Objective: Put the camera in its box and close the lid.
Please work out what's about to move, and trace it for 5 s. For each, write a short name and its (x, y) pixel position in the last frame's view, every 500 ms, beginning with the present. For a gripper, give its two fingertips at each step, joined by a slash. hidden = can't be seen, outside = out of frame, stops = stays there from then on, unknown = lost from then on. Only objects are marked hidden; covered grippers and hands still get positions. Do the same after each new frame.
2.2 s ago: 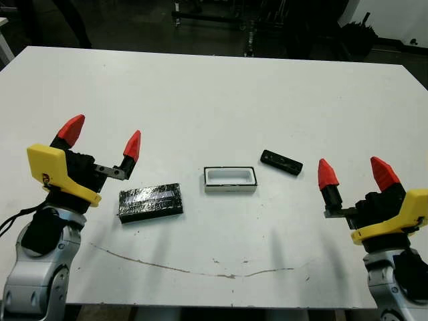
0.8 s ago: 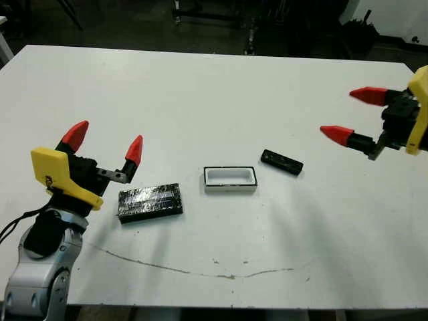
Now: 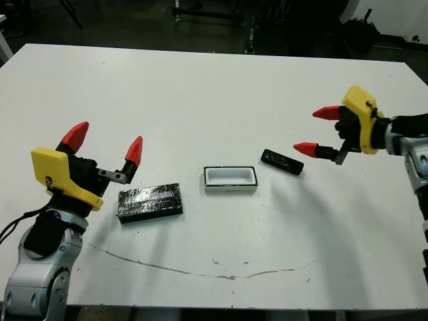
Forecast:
small black camera: (282, 162) (282, 162) (282, 162) (282, 162) (281, 163) (280, 163) (278, 164) (270, 159) (252, 144) (232, 142) (222, 152)
left gripper: (88, 122)/(141, 136) (88, 122)/(141, 136) (88, 123)/(142, 137) (89, 124)/(142, 138) (90, 124)/(142, 138) (90, 124)/(142, 138) (90, 124)/(142, 138) (90, 124)/(143, 139) (92, 125)/(145, 140) (94, 126)/(146, 141) (94, 129)/(146, 144)
right gripper: (294, 146)/(312, 114) (281, 155)/(297, 124) (277, 164)/(291, 131) (274, 172)/(285, 139) (271, 178)/(281, 146) (271, 175)/(280, 151) (271, 171)/(279, 156) (264, 164)/(272, 153) (247, 150)/(254, 139) (227, 149)/(234, 136) (217, 158)/(224, 145)

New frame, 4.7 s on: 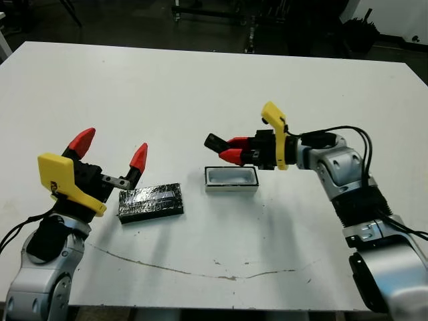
small black camera: (223, 148) (221, 154) (228, 162) (231, 168) (232, 169) (233, 170) (232, 172) (232, 173) stops
right gripper: (219, 155)/(225, 142) (216, 160)/(223, 147) (223, 169)/(229, 154) (226, 175)/(231, 160) (226, 175)/(231, 161) (227, 177)/(231, 163) (228, 179)/(230, 165) (228, 181)/(230, 166) stops

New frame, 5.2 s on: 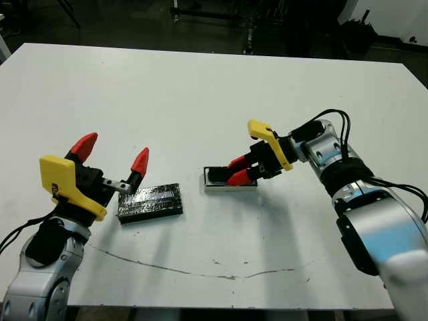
right gripper: (227, 183)/(227, 168) (228, 190)/(227, 167) (231, 199)/(226, 168) (243, 177)/(239, 142) (260, 135)/(262, 99) (256, 114)/(271, 85) (242, 138)/(249, 124) (240, 158)/(241, 155) (238, 172)/(239, 170) (238, 175)/(239, 172) (258, 162)/(259, 160)

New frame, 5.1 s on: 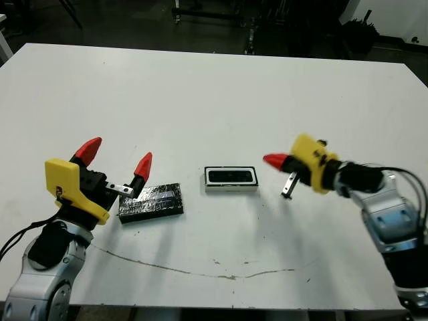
left gripper: (101, 138)/(151, 152) (113, 133)/(154, 161) (139, 136)/(152, 187) (152, 148)/(150, 197) (152, 155)/(151, 203) (151, 164)/(151, 211) (147, 166)/(148, 212) (145, 173)/(145, 217) (147, 181)/(145, 225) (150, 189)/(145, 233) (150, 184)/(148, 229)
right gripper: (263, 159)/(264, 156) (300, 139)/(303, 136) (320, 167)/(324, 164) (326, 171)/(330, 168) (326, 172)/(330, 169) (326, 175)/(330, 171) (327, 177)/(331, 173) stops

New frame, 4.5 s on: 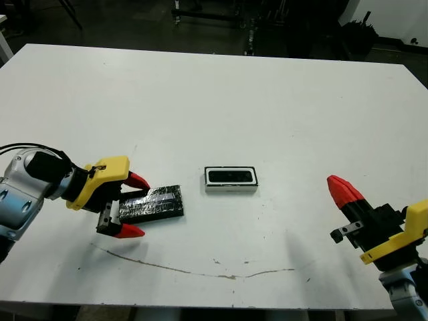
shiny black box lid: (151, 205) (151, 206) (152, 204) (151, 200) (151, 193) (150, 189) stops
left gripper: (150, 189)/(145, 233) (150, 184)/(148, 229) (150, 182)/(153, 219) (152, 188)/(154, 211) (154, 193)/(154, 201) (158, 179)/(158, 191) (164, 162)/(162, 188) (162, 169)/(159, 205) (159, 169)/(156, 207) (155, 169)/(154, 209) (152, 171)/(151, 212)

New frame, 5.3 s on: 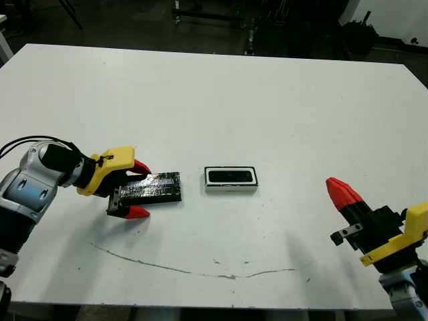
shiny black box lid: (150, 189) (150, 189) (153, 190) (158, 188) (186, 177) (198, 176) (198, 176) (200, 175) (205, 175) (211, 175) (220, 176)
left gripper: (151, 174)/(150, 214) (148, 177)/(148, 219) (149, 177)/(153, 211) (153, 177)/(159, 204) (179, 166)/(188, 193) (191, 166)/(200, 192) (192, 166)/(202, 191) (195, 164)/(201, 190) (200, 163)/(204, 190) (207, 164)/(211, 191) (215, 164)/(220, 192)

